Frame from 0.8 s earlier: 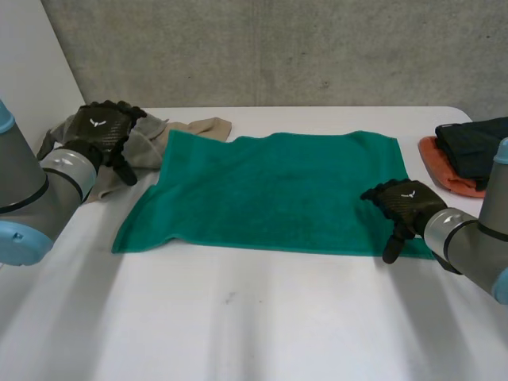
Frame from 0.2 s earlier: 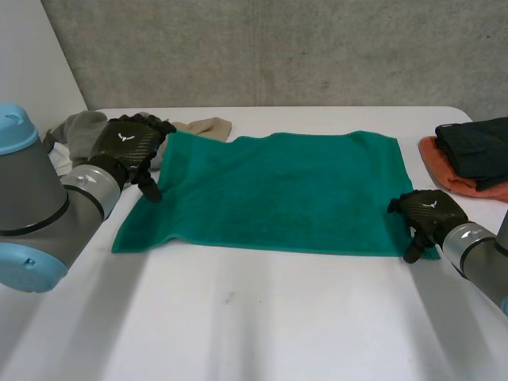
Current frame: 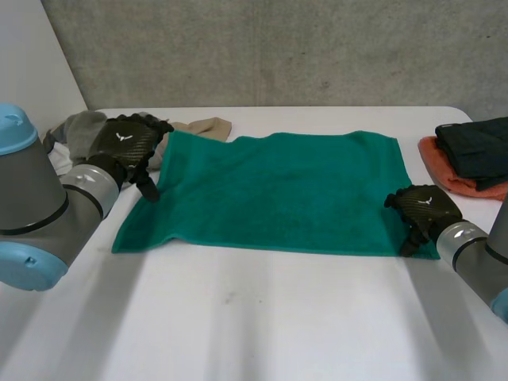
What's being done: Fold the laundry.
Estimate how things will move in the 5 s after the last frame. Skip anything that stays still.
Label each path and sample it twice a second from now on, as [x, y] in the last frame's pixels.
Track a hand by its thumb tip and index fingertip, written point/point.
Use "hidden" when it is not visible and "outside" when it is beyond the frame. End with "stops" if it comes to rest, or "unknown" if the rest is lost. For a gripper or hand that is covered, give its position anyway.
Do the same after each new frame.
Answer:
green towel: [276, 194] [276, 194] [274, 192] [276, 192] [277, 192] [278, 194] [281, 194] [282, 194] [279, 204] [282, 179] [282, 159]
left gloved robot hand: [154, 198]/[172, 129] [155, 201]/[173, 132] [156, 225]/[178, 161] [150, 249]/[168, 203] [148, 240]/[162, 213] [146, 238]/[161, 212] [141, 251]/[159, 217] [144, 234]/[157, 214] [111, 204]/[121, 187] [102, 130]/[113, 119] [116, 134]/[128, 127]
right gloved robot hand: [404, 253]/[387, 205] [404, 248]/[391, 204] [414, 216]/[403, 199] [418, 206]/[407, 192] [417, 209]/[405, 195] [425, 217]/[413, 205] [436, 206]/[425, 197] [430, 210]/[420, 201] [476, 225]/[466, 215] [491, 162]/[480, 153] [464, 149]/[452, 141]

